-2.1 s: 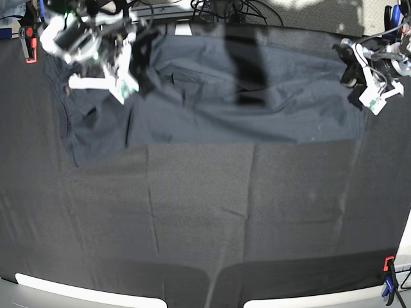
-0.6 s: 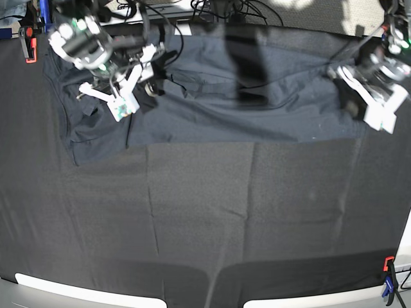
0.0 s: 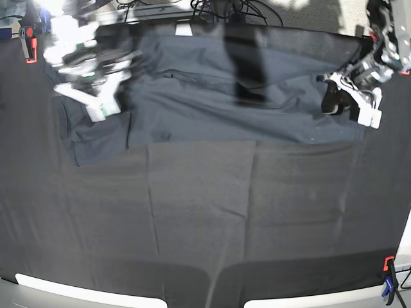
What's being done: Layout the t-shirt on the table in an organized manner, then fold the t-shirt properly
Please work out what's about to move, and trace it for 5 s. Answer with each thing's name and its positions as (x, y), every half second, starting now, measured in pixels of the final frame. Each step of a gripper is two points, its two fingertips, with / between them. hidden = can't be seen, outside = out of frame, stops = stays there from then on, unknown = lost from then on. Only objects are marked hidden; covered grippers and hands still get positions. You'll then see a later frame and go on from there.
robot's left gripper: (335, 102)/(329, 101) (359, 100)/(353, 98) (374, 112)/(367, 109) (377, 106)/(365, 102) (400, 128)/(390, 129) (410, 127)/(393, 127) (394, 108)/(383, 111) (376, 105)/(366, 110) (361, 94)/(354, 98) (354, 94)/(349, 100) (351, 98)/(348, 100)
robot's right gripper: (115, 93)/(100, 101) (97, 97)/(83, 102) (94, 113)/(80, 118) (88, 143)/(71, 150) (93, 125)/(77, 133) (93, 124)/(76, 131) (138, 110)/(122, 122) (149, 97)/(133, 111) stops

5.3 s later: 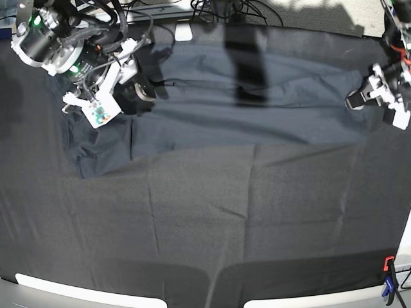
dark grey t-shirt: (195, 102) (241, 107) (231, 105) (213, 103) stops
robot's left gripper: (355, 110)/(354, 110) (404, 135)/(404, 135) (346, 134)/(345, 134) (262, 112)/(261, 111) (261, 122)/(244, 109) (259, 126)/(243, 112) (261, 125)/(244, 111) (261, 125)/(244, 111) (261, 125)/(244, 111) (267, 125)/(249, 112) (268, 124)/(250, 111)
robot's right gripper: (150, 100)/(134, 114) (151, 101)/(134, 114) (150, 118)/(133, 131) (149, 121)/(132, 134) (141, 121)/(119, 138) (94, 146)/(75, 151) (81, 155)/(59, 157) (79, 168)/(56, 170) (89, 165)/(68, 165) (121, 146)/(103, 148) (154, 142)/(137, 144)

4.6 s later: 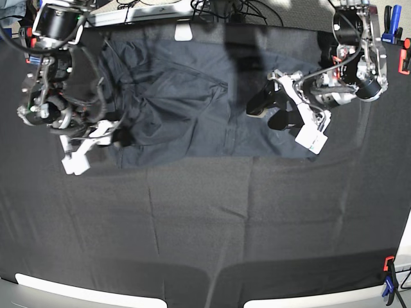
dark grey t-shirt: (209, 102) (211, 102) (210, 102) (210, 102) (211, 102) (208, 104) (198, 111) (163, 127) (170, 135) (201, 141) (210, 140)
robot's left gripper: (268, 125)/(250, 112) (268, 123)/(250, 110) (268, 123)/(250, 110) (268, 123)/(250, 110) (268, 123)/(250, 110) (268, 123)/(250, 110) (262, 109)/(245, 95) (271, 128)/(251, 117) (228, 110)/(208, 93) (228, 106)/(208, 90) (237, 87)/(218, 72)
robot's right gripper: (125, 146)/(108, 148) (152, 139)/(135, 142) (95, 151)/(76, 153) (106, 140)/(89, 139) (144, 129)/(127, 132) (142, 128)/(136, 129) (114, 146)/(113, 146) (72, 156)/(71, 156) (123, 171)/(123, 171) (217, 183)/(217, 184) (247, 179)/(247, 180)

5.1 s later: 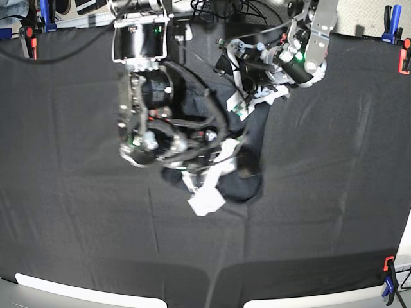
dark grey t-shirt: (211, 140) (212, 144) (212, 144) (212, 144) (215, 144) (215, 144) (215, 144) (216, 144) (219, 143) (225, 143) (230, 143)
robot's left gripper: (237, 87)/(218, 71) (275, 89)/(253, 77) (283, 94)/(261, 82) (283, 95)/(261, 83) (324, 103)/(300, 94) (324, 104)/(301, 94) (323, 107)/(300, 98) (322, 107)/(299, 97) (322, 107)/(299, 97) (319, 114)/(296, 104) (356, 123)/(333, 119)
robot's right gripper: (259, 176)/(253, 179) (295, 206)/(281, 217) (228, 230)/(210, 239) (135, 184)/(120, 184) (171, 192)/(157, 191) (176, 188)/(160, 189) (166, 180)/(150, 180) (174, 175)/(159, 176) (174, 173)/(172, 173) (235, 158)/(233, 159) (261, 117)/(260, 119)

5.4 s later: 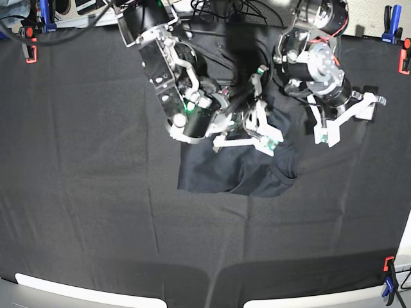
dark grey t-shirt: (234, 142) (235, 142) (235, 142) (237, 142) (240, 141) (240, 141) (240, 139) (240, 135) (241, 133) (241, 133) (245, 132)
robot's left gripper: (371, 124)/(348, 121) (371, 124)/(348, 121) (379, 127)/(357, 124) outside/(393, 139) outside/(395, 139) outside/(391, 135) (377, 136)/(355, 131) (385, 155)/(359, 151) (263, 140)/(236, 125) (245, 97)/(220, 88) (269, 106)/(245, 96)
robot's right gripper: (271, 117)/(270, 119) (288, 106)/(276, 127) (295, 110)/(283, 132) (305, 98)/(294, 121) (268, 139)/(253, 159) (213, 102)/(198, 126) (221, 83)/(208, 104) (227, 86)/(215, 108) (200, 217)/(177, 232) (206, 226)/(187, 235) (205, 173)/(188, 182)

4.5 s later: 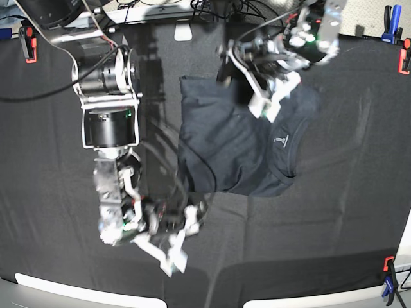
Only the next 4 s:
robot's left gripper: (245, 97)/(220, 88) (269, 106)/(245, 96) (295, 129)/(273, 117) (311, 148)/(289, 135) (316, 174)/(289, 165) (362, 134)/(335, 130) (365, 47)/(340, 37) outside outside
robot's right gripper: (206, 226)/(187, 235) (205, 173)/(188, 182) (202, 145)/(185, 157) (221, 109)/(205, 123) (180, 147)/(159, 161) (140, 90)/(117, 104) (130, 15)/(108, 28) outside outside

